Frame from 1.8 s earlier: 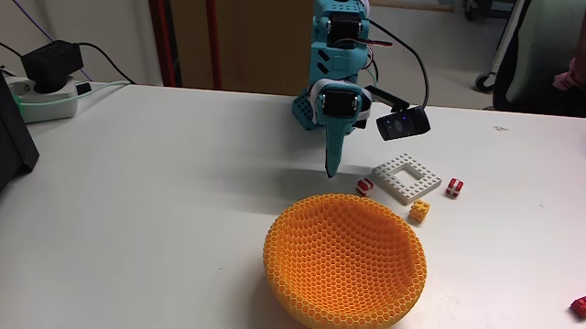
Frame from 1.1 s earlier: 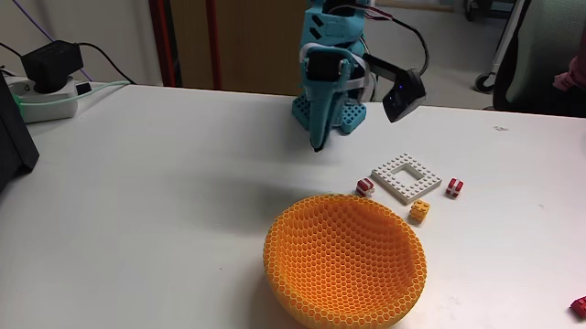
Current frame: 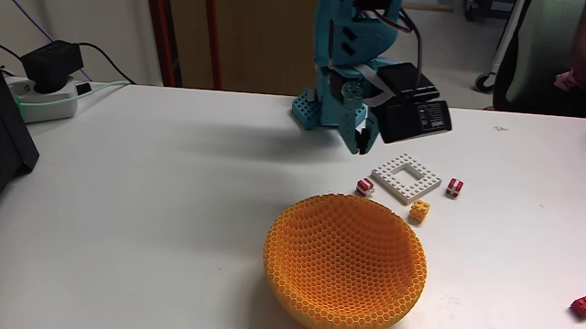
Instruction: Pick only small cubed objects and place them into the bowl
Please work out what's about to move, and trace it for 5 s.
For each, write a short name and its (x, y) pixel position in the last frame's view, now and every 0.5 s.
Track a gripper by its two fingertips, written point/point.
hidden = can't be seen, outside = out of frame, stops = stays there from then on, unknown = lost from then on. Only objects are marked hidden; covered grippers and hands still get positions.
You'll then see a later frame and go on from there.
red and white cube: (365, 187) (365, 187) (365, 187) (371, 185) (379, 180) (396, 161) (376, 203) (356, 245) (340, 279) stops
teal robot gripper: (355, 154)/(365, 154) (354, 164)/(388, 161) (349, 185)/(385, 181) (359, 188)/(384, 183) (369, 187)/(386, 182) (385, 168)/(405, 164) (396, 171)/(420, 166) (407, 173)/(436, 168) (414, 180)/(447, 175) (405, 205)/(439, 202) (413, 209)/(440, 207)

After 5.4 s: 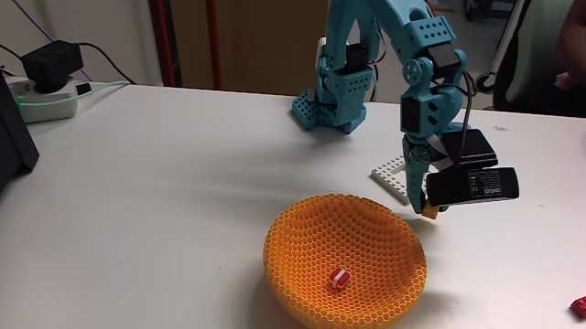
red and white cube: (340, 279) (346, 278) (353, 278) (348, 274) stops
yellow cube brick: (431, 208) (387, 245) (342, 282) (332, 281) stops
red and white cube: hidden hidden (454, 187) (454, 187) (454, 187) (454, 187) (454, 187) (454, 187) (423, 194) (384, 202) (346, 210)
teal robot gripper: (419, 213)/(441, 210) (372, 213)/(401, 210) (325, 213)/(361, 210) (383, 173)/(419, 168) (417, 165)/(450, 159) (434, 173)/(466, 168) (440, 180)/(472, 175) (439, 188)/(470, 182) (410, 196)/(438, 190) (375, 203)/(398, 198) (339, 210)/(359, 206)

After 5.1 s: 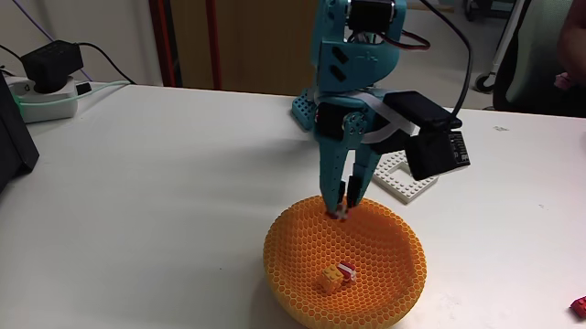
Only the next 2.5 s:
yellow cube brick: (331, 279) (337, 282) (343, 285) stops
red and white cube: (338, 211) (334, 234) (329, 257) (328, 266) stops
teal robot gripper: (332, 211)/(352, 207) (332, 193)/(345, 190) (332, 175)/(338, 172) (328, 169)/(332, 166) (324, 172)/(327, 169) (324, 177)/(326, 174)

